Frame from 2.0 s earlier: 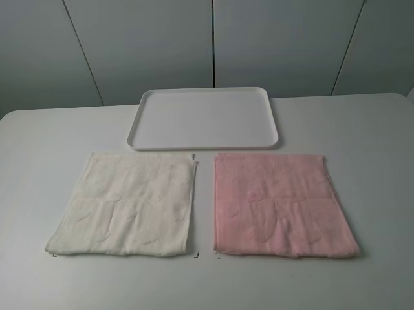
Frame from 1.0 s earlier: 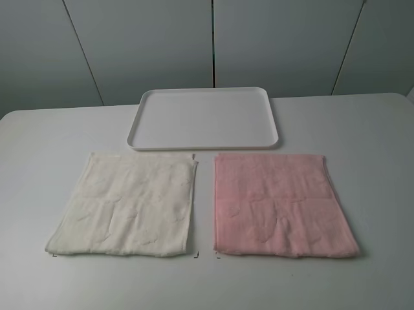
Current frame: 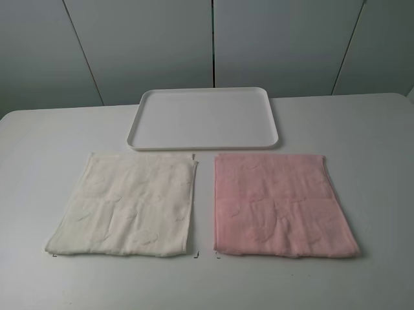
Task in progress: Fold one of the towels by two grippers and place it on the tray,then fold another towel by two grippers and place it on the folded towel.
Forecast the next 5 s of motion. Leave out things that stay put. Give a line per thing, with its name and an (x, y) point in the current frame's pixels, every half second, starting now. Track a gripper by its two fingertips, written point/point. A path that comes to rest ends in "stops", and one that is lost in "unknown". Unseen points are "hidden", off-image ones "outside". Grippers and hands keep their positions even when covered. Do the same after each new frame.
left gripper: outside outside outside outside (40, 144)/(35, 99) (123, 169)/(118, 123) (177, 210)/(171, 165) (198, 249)/(194, 204) (219, 280)/(216, 234) (230, 278)/(226, 234) (230, 281)/(227, 238)
right gripper: outside outside outside outside (382, 139)/(403, 94) (374, 186)/(378, 134) (378, 218)/(375, 165) (392, 247)/(397, 197) (402, 269)/(413, 221) (403, 269)/(413, 221) (401, 271)/(411, 225)

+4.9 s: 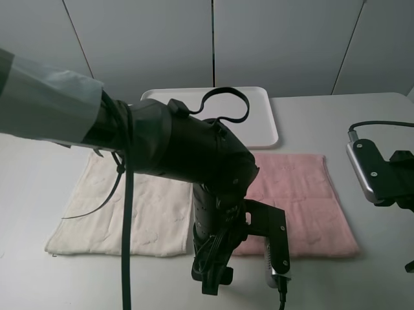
pink towel: (279, 205) (279, 205) (279, 205) (279, 205) (279, 206) (280, 207) (281, 208) (282, 209) (282, 209) (283, 209) (284, 199)
left gripper: (230, 281)/(226, 238) (230, 281)/(227, 238) (230, 281)/(227, 238) (230, 280)/(227, 237) (230, 277)/(227, 238) (232, 272)/(229, 240) (234, 266)/(231, 242) (234, 265)/(232, 246) (232, 265)/(230, 247) (232, 248)/(230, 243) (234, 226)/(232, 222)
right gripper: (405, 269)/(413, 222) (389, 279)/(401, 234) (372, 288)/(382, 245) (358, 289)/(365, 248) (352, 278)/(357, 244) (346, 265)/(350, 242) (341, 252)/(342, 240) (338, 245)/(338, 238) (338, 245)/(338, 238) (337, 243)/(338, 237) (338, 225)/(340, 218)

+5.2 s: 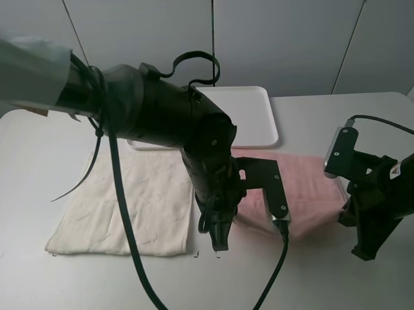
pink towel: (285, 194) (289, 179) (291, 172) (293, 169) stops
left gripper: (235, 217)/(233, 213) (240, 177)/(238, 173) (239, 165)/(231, 161) (244, 163)/(227, 160) (238, 161)/(210, 155) (232, 164)/(195, 152) (229, 176)/(191, 165) (236, 173)/(198, 165) (237, 178)/(200, 169) (235, 178)/(198, 169) (232, 180)/(195, 169)
right gripper: (339, 218)/(342, 211) (340, 181)/(343, 175) (334, 162)/(337, 152) (320, 159)/(322, 143) (327, 152)/(321, 136) (321, 144)/(361, 135) (333, 147)/(376, 133) (329, 157)/(372, 145) (327, 160)/(371, 149) (322, 165)/(364, 155) (322, 168)/(363, 159)

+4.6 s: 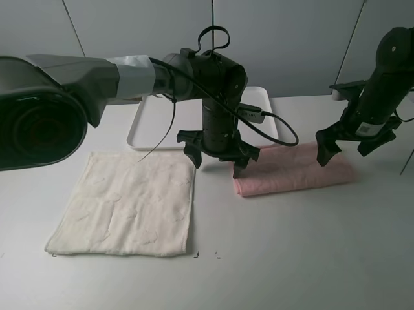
left gripper: (235, 178)/(197, 169) (232, 180)/(194, 169) (229, 181)/(192, 169) (230, 176)/(194, 163) (234, 169)/(197, 157) (233, 171)/(197, 159) (232, 173)/(197, 161) stops
right gripper: (322, 166)/(363, 156) (322, 169)/(363, 160) (322, 171)/(362, 163) (320, 172)/(360, 166) (319, 172)/(358, 167) (317, 173)/(357, 169) (316, 173)/(357, 170) (317, 168)/(358, 165) (317, 167)/(359, 164) (317, 169)/(353, 167) (320, 168)/(344, 165)

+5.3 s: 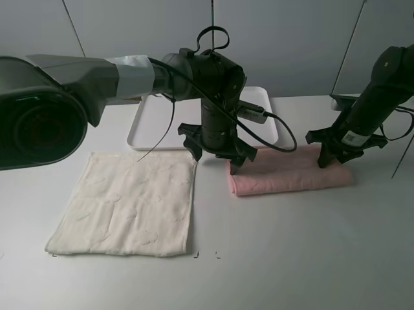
pink towel: (289, 170) (287, 170) (277, 169) (268, 168) (261, 168) (256, 169) (252, 170) (251, 169) (250, 168) (250, 168) (245, 168)
left gripper: (232, 174)/(197, 161) (232, 174)/(197, 161) (231, 175)/(196, 162) (231, 175)/(196, 162) (225, 167)/(190, 155) (218, 155)/(183, 144) (211, 145)/(176, 136) (207, 143)/(173, 133) (204, 142)/(170, 131) (204, 142)/(170, 131) (201, 145)/(168, 132)
right gripper: (322, 168)/(338, 162) (319, 170)/(325, 165) (299, 161)/(304, 160) (279, 152)/(283, 155) (267, 151)/(270, 155) (259, 153)/(261, 157) (255, 152)/(258, 159) (262, 141)/(272, 155) (266, 136)/(282, 155) (261, 155)/(279, 170) (258, 167)/(261, 172)

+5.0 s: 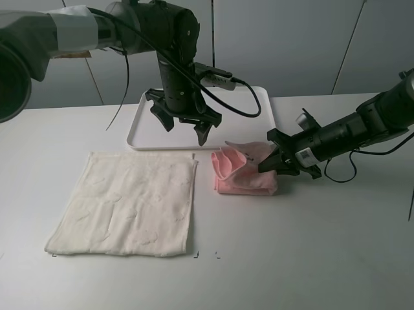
pink towel: (245, 168) (244, 169) (242, 172) (216, 139) (191, 105) (184, 94) (195, 104) (206, 115) stops
left gripper: (201, 145)/(168, 132) (195, 151)/(161, 137) (166, 168)/(139, 153) (168, 166)/(140, 151) (169, 163)/(142, 149) (169, 163)/(142, 149) (168, 164)/(141, 150) (167, 166)/(140, 152) (128, 182)/(104, 169) (91, 200)/(72, 184) (71, 225)/(61, 191)
right gripper: (258, 167)/(261, 172) (257, 168)/(261, 173) (255, 170)/(258, 175) (227, 131)/(231, 136) (199, 93)/(203, 97) (195, 76)/(205, 78) (213, 78)/(235, 76) (230, 81)/(265, 74) (242, 97)/(279, 87) (247, 120)/(282, 109) (228, 174)/(251, 161)

